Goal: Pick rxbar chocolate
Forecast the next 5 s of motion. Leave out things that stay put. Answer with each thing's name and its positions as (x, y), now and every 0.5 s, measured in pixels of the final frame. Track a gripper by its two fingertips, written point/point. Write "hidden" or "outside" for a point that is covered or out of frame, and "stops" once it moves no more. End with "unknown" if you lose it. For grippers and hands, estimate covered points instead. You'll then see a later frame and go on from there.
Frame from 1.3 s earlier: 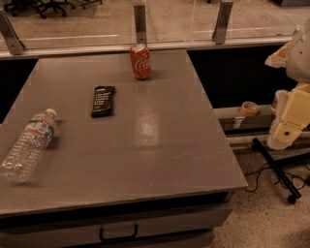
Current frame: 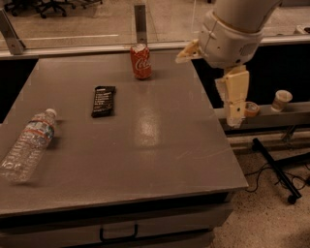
robot gripper: (177, 61)/(234, 126) (157, 65)/(222, 126) (124, 76)/(199, 122) (91, 88)/(173, 117) (74, 95)/(154, 112) (56, 102)/(135, 106) (52, 101)/(127, 101) (55, 97)/(124, 97) (63, 93)/(128, 92) (81, 97)/(126, 96) (91, 98)/(123, 97)

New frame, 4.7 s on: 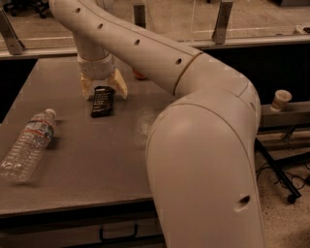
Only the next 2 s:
black chocolate rxbar: (103, 101) (102, 102) (98, 103) (87, 96) (72, 78)
robot gripper: (87, 99)/(125, 98) (90, 98)/(120, 97) (90, 97)/(111, 97) (79, 88)/(101, 88) (65, 70)/(87, 72)

